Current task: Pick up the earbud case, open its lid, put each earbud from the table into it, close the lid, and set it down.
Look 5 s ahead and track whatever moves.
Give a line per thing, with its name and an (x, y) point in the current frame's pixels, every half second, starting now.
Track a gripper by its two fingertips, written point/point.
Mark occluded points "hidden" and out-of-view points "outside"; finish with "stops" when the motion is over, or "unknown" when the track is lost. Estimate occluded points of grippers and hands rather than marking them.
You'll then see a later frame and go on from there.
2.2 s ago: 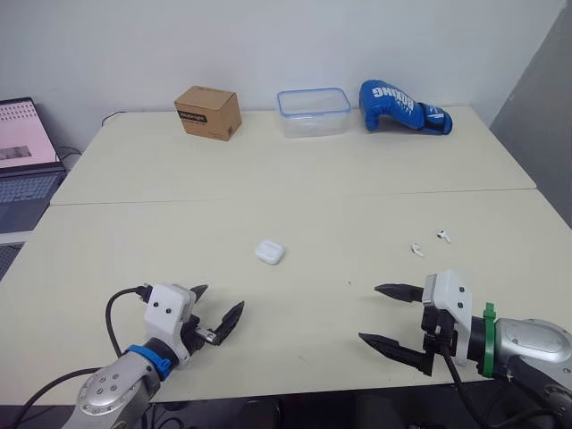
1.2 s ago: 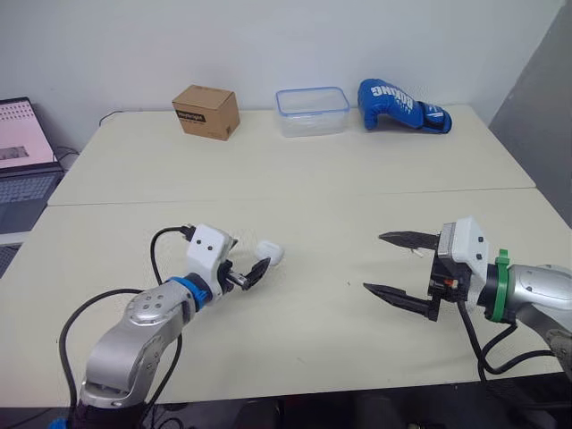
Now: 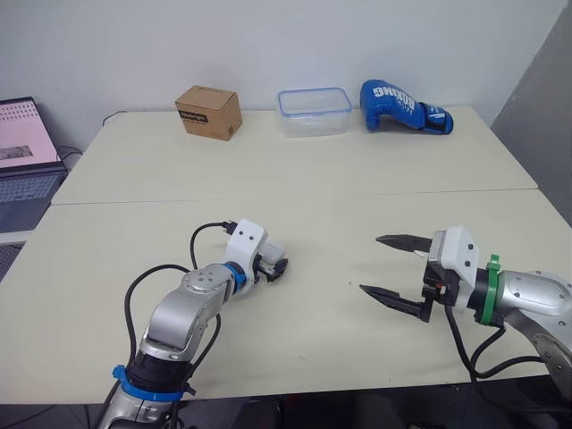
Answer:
white earbud case: (270, 252) (270, 252) (275, 247) (287, 235) (303, 225) (319, 223) (325, 226) (323, 229) (326, 236) (332, 246) (322, 250)
left gripper: (258, 243)/(288, 259) (259, 245)/(285, 259) (267, 239)/(287, 256) (284, 221)/(297, 249) (304, 208)/(311, 243) (323, 204)/(325, 243) (328, 207)/(329, 250) (328, 209)/(331, 259) (315, 215)/(319, 263) (292, 224)/(299, 264) (302, 228)/(306, 258)
right gripper: (375, 239)/(359, 285) (375, 240)/(359, 286) (371, 238)/(356, 278) (361, 229)/(348, 254) (346, 227)/(334, 240) (328, 231)/(318, 240) (322, 231)/(313, 241) (321, 232)/(313, 241) (326, 236)/(319, 248) (334, 241)/(329, 259) (325, 244)/(321, 263)

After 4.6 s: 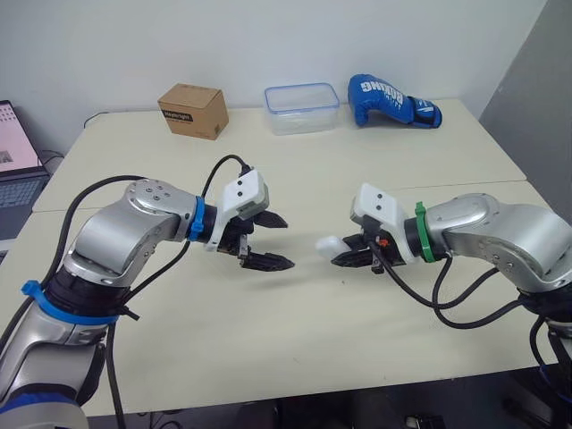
white earbud case: (333, 248) (319, 250) (316, 249) (314, 247) (314, 245) (305, 242) (299, 237) (300, 236) (303, 235) (305, 240) (305, 240)
left gripper: (288, 226)/(295, 265) (306, 229)/(308, 256) (306, 233)/(310, 256) (307, 236)/(312, 255) (306, 235)/(312, 254) (299, 233)/(304, 250) (296, 232)/(301, 246) (297, 231)/(302, 245) (299, 231)/(305, 245) (301, 237)/(307, 252) (301, 240)/(307, 255)
right gripper: (336, 242)/(331, 262) (323, 244)/(318, 263) (319, 241)/(315, 261) (317, 238)/(312, 260) (316, 235)/(313, 259) (324, 229)/(323, 256) (325, 221)/(320, 247) (315, 218)/(309, 243) (311, 221)/(303, 245) (309, 216)/(301, 240) (320, 206)/(311, 228)

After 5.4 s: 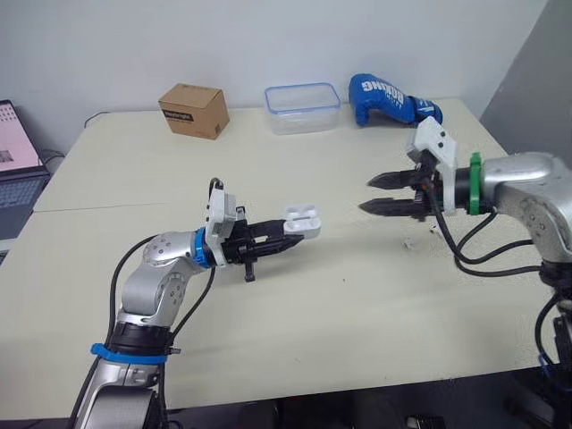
white earbud case: (302, 223) (304, 217) (307, 223) (312, 222) (312, 225) (313, 228) (314, 232) (316, 235) stops
white earbud: (409, 244) (409, 244) hidden (409, 244) (409, 256) (408, 269) (407, 280) (406, 289) stops
left gripper: (299, 223)/(304, 237) (300, 218)/(307, 232) (303, 224)/(309, 238) (308, 223)/(315, 237) (308, 226)/(314, 240) (308, 228)/(314, 244) (310, 232)/(315, 248) (312, 235)/(317, 252) stops
right gripper: (366, 184)/(358, 206) (400, 223)/(391, 240) (406, 219)/(399, 246) (406, 223)/(400, 249) (405, 242)/(403, 262) (404, 262)/(405, 275) (402, 276)/(405, 287) (401, 282)/(404, 297) stops

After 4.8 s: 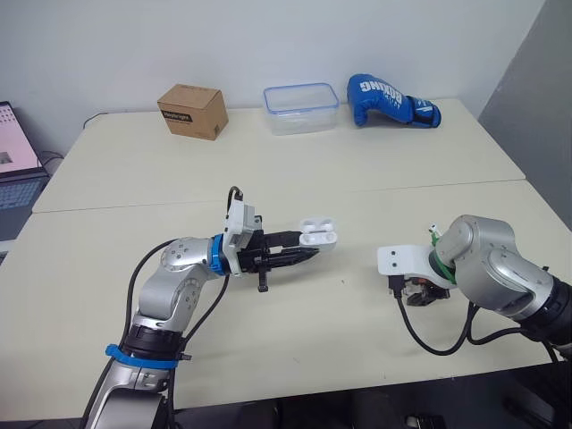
white earbud case: (318, 234) (319, 234) (320, 235) (315, 231) (309, 226) (309, 222) (312, 217) (313, 214) (312, 208) (311, 204) (309, 212)
white earbud: (407, 290) (407, 290) (405, 290) hidden (350, 224) (337, 201) (313, 202) (304, 207) (304, 205) (303, 205) (302, 214)
left gripper: (314, 235)/(320, 250) (315, 235)/(321, 250) (316, 236)/(321, 251) (311, 231)/(316, 246) (306, 227)/(311, 241) (306, 222)/(312, 237) (309, 217)/(315, 231) (310, 214)/(316, 228) (307, 209)/(314, 223) (306, 206)/(312, 220) (306, 213)/(312, 227)
right gripper: (399, 280)/(407, 303) (401, 285)/(404, 298) (400, 287)/(403, 295) (389, 273)/(391, 282) (351, 218)/(344, 224) (337, 195)/(330, 201) (314, 194)/(306, 202) (307, 197)/(298, 206) (310, 191)/(293, 206) (325, 181)/(303, 201) (386, 168)/(369, 193)

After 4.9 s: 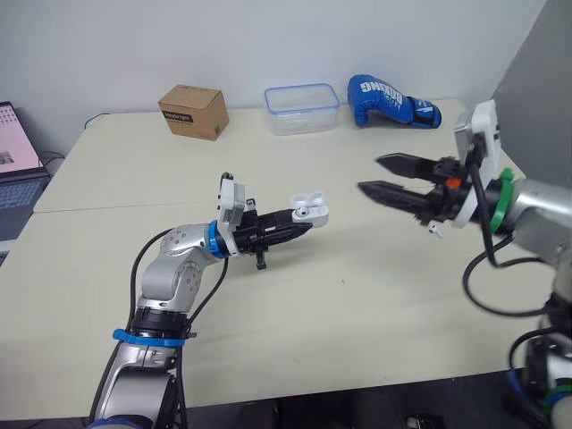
white earbud case: (309, 210) (307, 220) (308, 224) (308, 224) (307, 224) (306, 229) (307, 233) stops
white earbud: (302, 212) (299, 222) (299, 225) (299, 226) (299, 226) (298, 231) (298, 236) stops
white earbud: (434, 230) hidden (434, 230) (434, 230) (431, 234) (418, 256) (411, 269) stops
left gripper: (307, 211)/(313, 225) (304, 220)/(310, 235) (304, 225)/(310, 239) (304, 225)/(310, 240) (304, 225)/(310, 240) (303, 228)/(309, 244) (303, 233)/(309, 249) stops
right gripper: (375, 160)/(357, 185) (430, 198)/(414, 224) (428, 208)/(421, 233) (429, 213)/(422, 233) (428, 230)/(425, 238) (415, 251)/(414, 261) (409, 265)/(409, 276) (408, 266)/(411, 283) stops

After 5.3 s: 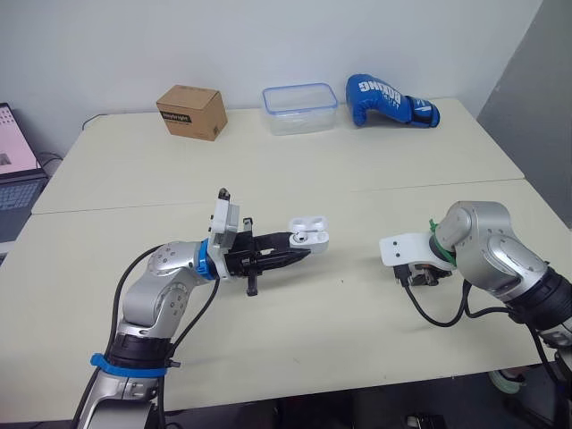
white earbud case: (309, 235) (309, 234) (308, 233) (304, 230) (304, 226) (305, 221) stops
white earbud: (301, 237) (301, 237) (301, 236) (296, 233) (296, 228) (297, 223) stops
white earbud: (413, 273) (413, 273) (413, 273) hidden (349, 199) (332, 190) (321, 204) (316, 206) (316, 208) (315, 213) (315, 216)
left gripper: (306, 235)/(312, 251) (306, 234)/(312, 250) (305, 233)/(311, 249) (300, 231)/(307, 246) (300, 226)/(306, 241) (301, 221)/(308, 235) stops
right gripper: (405, 266)/(411, 285) (408, 271)/(410, 280) (408, 272)/(410, 281) (380, 235)/(376, 241) (350, 193)/(342, 199) (333, 183)/(325, 190) (322, 195)/(314, 204) (316, 198)/(309, 206) (316, 198)/(309, 208) (329, 187)/(322, 201) (336, 181)/(329, 197)

